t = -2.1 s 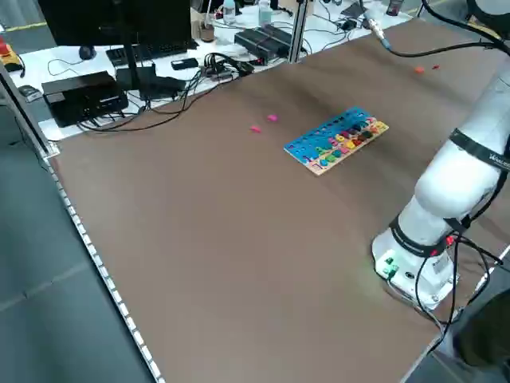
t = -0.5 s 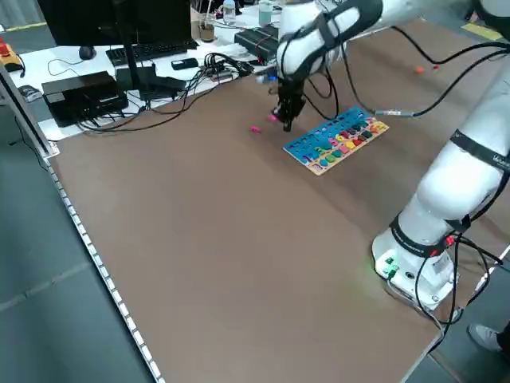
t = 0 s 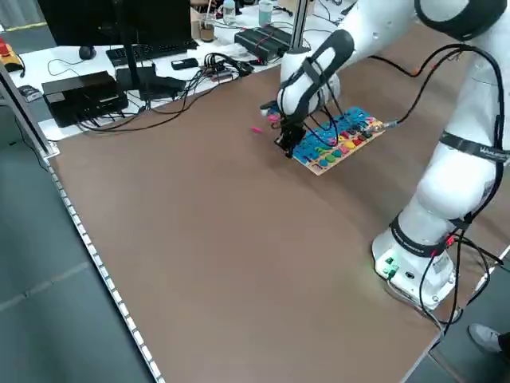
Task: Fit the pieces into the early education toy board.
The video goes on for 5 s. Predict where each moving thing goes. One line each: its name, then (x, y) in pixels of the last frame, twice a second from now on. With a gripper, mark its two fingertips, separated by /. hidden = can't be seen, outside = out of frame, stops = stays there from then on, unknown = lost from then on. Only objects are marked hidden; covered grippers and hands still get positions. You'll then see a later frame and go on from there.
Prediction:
blue and wooden toy board: (336, 140) (337, 141) (339, 142) (339, 142) (341, 140) (344, 138) (350, 134) (368, 122) (386, 110) (396, 106) (396, 106)
left gripper: (288, 157)/(292, 152) (293, 158)/(297, 153) (297, 159)/(301, 154) (297, 159)/(301, 154) (300, 159)/(304, 154) (304, 159)/(308, 154) (312, 156)/(316, 151) (332, 142)/(336, 137) (353, 128)/(357, 124) (366, 123)/(370, 119) (336, 111)/(344, 105)
right gripper: outside outside (414, 57)/(428, 57) (414, 63)/(427, 64) (415, 67)/(427, 67) (415, 69)/(427, 69) stops

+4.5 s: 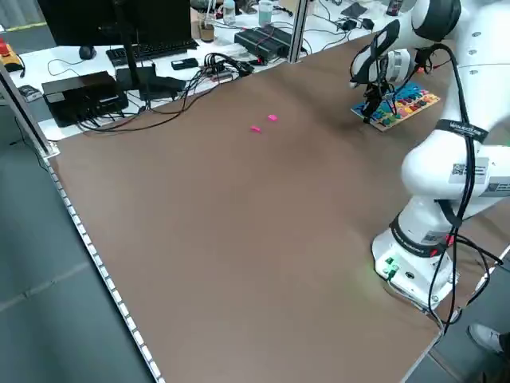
wide pink piece: (273, 117) (273, 117) (273, 117) (273, 117) (273, 117) (273, 117) (275, 116) (290, 110) (304, 104) (322, 102) (353, 111)
larger red piece: (419, 69) (419, 69) (419, 69) (419, 69) hidden hidden hidden hidden hidden (417, 90) (419, 93)
left gripper: (366, 123)/(370, 119) (336, 111)/(344, 105) (306, 99)/(318, 92) (281, 92)/(296, 84) (273, 107)/(288, 99) (268, 120)/(281, 111) (273, 121)/(282, 115) (287, 114)/(295, 109) (301, 107)/(308, 103) (319, 103)/(324, 100) (351, 113)/(356, 109)
right gripper: (417, 72)/(426, 73) (417, 72)/(425, 72) (417, 72)/(425, 71) (417, 72)/(424, 70) (417, 71)/(423, 70) (418, 71)/(423, 69) (417, 71)/(423, 69) (416, 78)/(422, 76) (415, 85)/(420, 82) (414, 91)/(419, 88) (415, 94)/(421, 91)

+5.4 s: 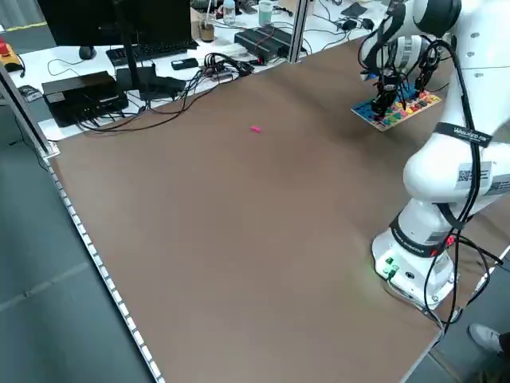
right gripper: (417, 96)/(422, 93) (416, 96)/(423, 93) (416, 96)/(423, 93) (417, 90)/(425, 87) (418, 82)/(427, 79) (420, 75)/(429, 72) (422, 74)/(432, 72) (424, 73)/(434, 70) (425, 72)/(435, 70) stops

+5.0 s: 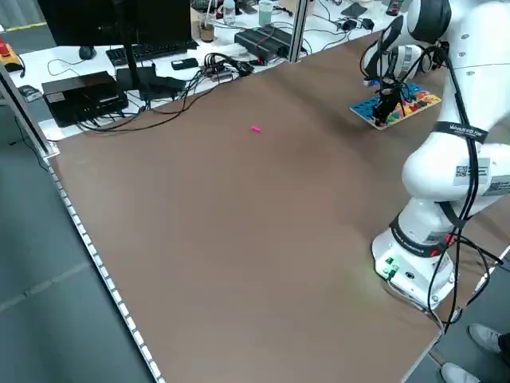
narrow pink piece: (255, 128) (255, 128) (255, 128) (255, 128) (255, 128) (255, 128) (255, 128) (255, 128) (255, 128) (261, 121) (283, 114)
left gripper: (377, 125)/(382, 121) (347, 115)/(353, 110) (317, 104)/(324, 98) (287, 99)/(295, 92) (261, 115)/(269, 107) (258, 125)/(266, 117) (256, 132)/(263, 125) (256, 132)/(260, 126) (255, 132)/(258, 127) (260, 124)/(264, 119) (282, 115)/(286, 111)
right gripper: (428, 70)/(438, 69) (429, 70)/(439, 68) (431, 70)/(439, 67) (432, 69)/(439, 67) (433, 69)/(438, 66) (433, 69)/(438, 66) (433, 68)/(438, 66) (433, 68)/(438, 65) (433, 67)/(438, 65) (428, 70)/(434, 68) (423, 76)/(428, 73)

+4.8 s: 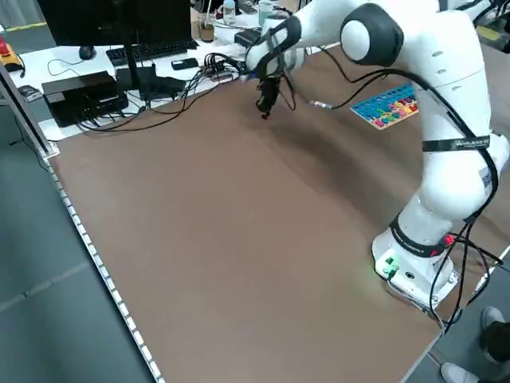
narrow pink piece: (265, 117) (310, 108) (341, 104) (352, 107) (362, 110) (369, 113) (371, 115) stops
left gripper: (264, 119)/(268, 115) (309, 110)/(313, 106) (340, 106)/(344, 102) (350, 108)/(354, 105) (360, 111)/(364, 108) (367, 113)/(371, 110) (369, 116)/(373, 112) stops
right gripper: (426, 72)/(431, 69) (419, 81)/(424, 79) (414, 87)/(419, 86) (414, 88)/(419, 86) (414, 89)/(419, 87) (414, 89)/(420, 87) (414, 88)/(420, 86) (414, 87)/(421, 85) (414, 78)/(423, 76) outside outside

